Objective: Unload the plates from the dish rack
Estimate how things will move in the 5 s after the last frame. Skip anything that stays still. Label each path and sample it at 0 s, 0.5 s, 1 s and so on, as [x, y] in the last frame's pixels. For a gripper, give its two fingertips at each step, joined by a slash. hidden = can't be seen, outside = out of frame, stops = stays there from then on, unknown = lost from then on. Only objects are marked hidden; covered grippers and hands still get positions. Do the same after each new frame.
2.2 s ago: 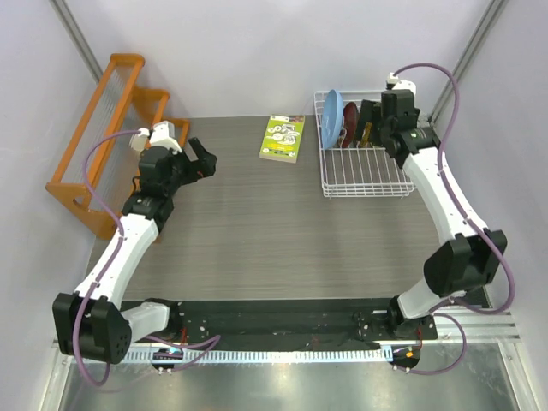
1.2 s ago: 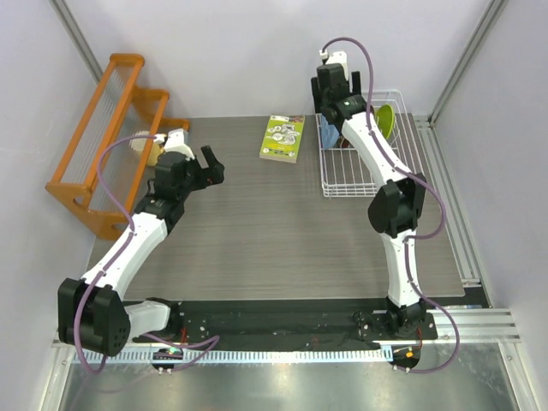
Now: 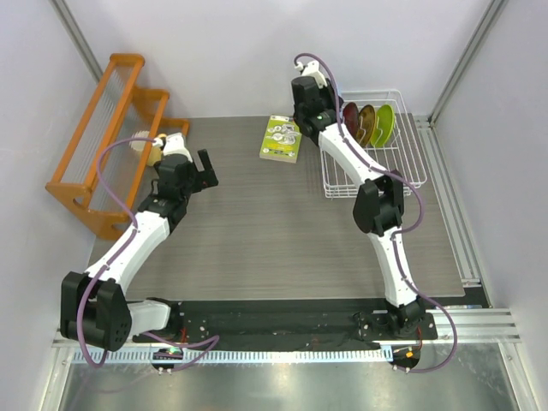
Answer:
blue plate: [328, 107] [314, 120] [296, 139] [283, 157] [276, 171] [272, 180] [260, 198] [248, 207] stops
robot's left gripper: [183, 177]/[212, 170] [184, 178]/[212, 170] [206, 172]/[231, 166] [232, 177]/[248, 170] [239, 176]/[251, 170] [249, 175]/[250, 175] [233, 195]/[234, 195] [215, 205]/[228, 201] [207, 199]/[225, 195] [206, 193]/[225, 188] [204, 188]/[227, 183]
robot's right gripper: [338, 101]/[340, 100] [349, 81]/[351, 80] [342, 100]/[344, 100] [312, 156]/[314, 156] [306, 163]/[308, 163] [296, 164]/[312, 164] [335, 140]/[361, 142] [349, 124]/[369, 124] [355, 118]/[367, 118] [356, 115]/[358, 115] [363, 107]/[365, 107]

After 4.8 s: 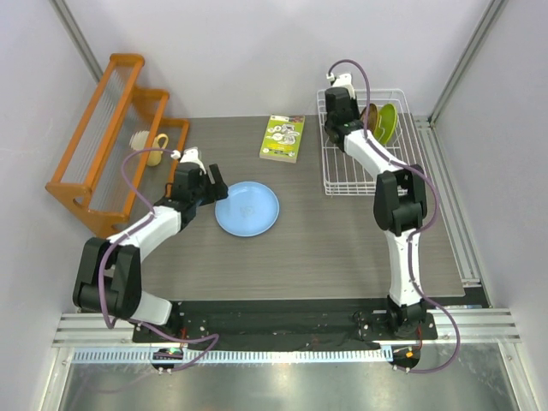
red floral plate: hidden [338, 117] [302, 174] [283, 180] [284, 180] [269, 183] [246, 203] stops
robot's left gripper: [204, 192]/[226, 187] [219, 182]/[241, 177] [250, 179]/[261, 172] [264, 191]/[268, 181] [269, 180]/[269, 180] [256, 177]/[257, 177] [228, 197]/[228, 197] [226, 205]/[237, 201] [214, 199]/[237, 192] [215, 178]/[238, 176] [215, 178]/[239, 177]
robot's right gripper: [358, 113]/[359, 113] [356, 107]/[359, 107] [316, 164]/[318, 165] [298, 171]/[300, 171] [298, 173]/[300, 174] [296, 163]/[317, 165] [317, 159]/[339, 163] [332, 160]/[354, 165] [362, 137]/[386, 142] [371, 122]/[389, 124] [374, 117]/[377, 117]

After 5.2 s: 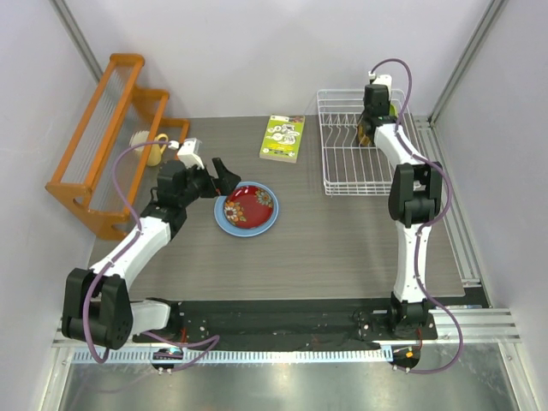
yellow patterned plate: [367, 125] hidden hidden [334, 131] [303, 171] [289, 176] [280, 183] [262, 193] [251, 199] [250, 205] [251, 206]
robot's left gripper: [215, 178]/[239, 177] [216, 180]/[240, 179] [214, 181]/[239, 180] [232, 177]/[252, 177] [250, 181]/[267, 180] [265, 179]/[270, 179] [264, 182]/[265, 182] [238, 193]/[239, 193] [233, 198]/[234, 198] [226, 202]/[239, 197] [218, 201]/[237, 195]
robot's right gripper: [377, 118]/[378, 118] [375, 116]/[376, 116] [386, 92]/[387, 92] [349, 133]/[349, 133] [321, 167]/[322, 167] [307, 174]/[308, 174] [301, 174]/[315, 178] [309, 173]/[326, 177] [310, 175]/[327, 180] [322, 170]/[340, 175] [359, 141]/[381, 148]

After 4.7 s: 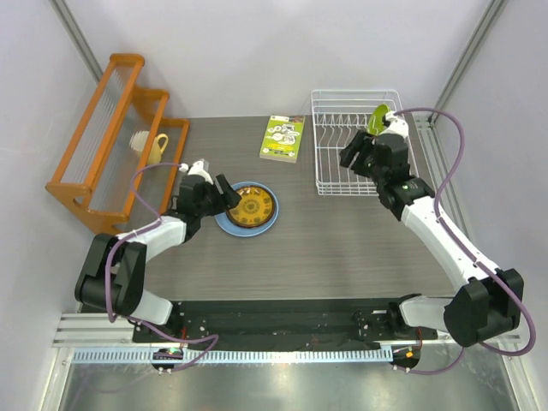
lime green plate: [379, 124] [379, 124] [378, 126] [378, 125] hidden hidden [346, 129] [320, 163] [297, 177] [282, 188] [265, 196]
robot's left gripper: [223, 202]/[240, 196] [218, 184]/[237, 180] [229, 178]/[248, 179] [233, 184]/[252, 184] [236, 185]/[254, 185] [233, 186]/[255, 185] [232, 184]/[253, 181] [248, 183]/[265, 179] [259, 181]/[272, 178] [268, 184]/[269, 184] [258, 187]/[258, 187]
robot's right gripper: [343, 152]/[362, 158] [374, 135]/[397, 141] [383, 116]/[403, 120] [386, 120]/[393, 121] [387, 119]/[389, 119] [392, 116]/[394, 116] [379, 113]/[382, 114] [338, 158]/[340, 159] [307, 178]/[309, 179] [297, 187]/[301, 188] [297, 188]/[308, 194]

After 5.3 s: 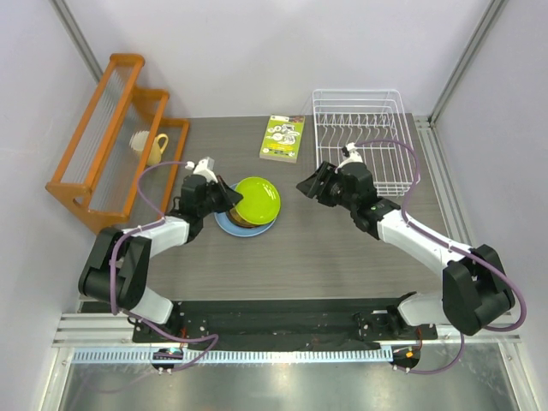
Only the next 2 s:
lime green plate: [256, 200] [252, 202] [247, 205] [243, 206] [243, 206]
robot's left gripper: [240, 196]/[241, 195] [231, 201]/[239, 198] [219, 203]/[242, 195] [208, 185]/[234, 181] [191, 169]/[222, 169]
robot's right gripper: [298, 186]/[310, 191] [298, 188]/[310, 192] [299, 190]/[311, 194] [311, 192]/[327, 195] [335, 188]/[366, 189]

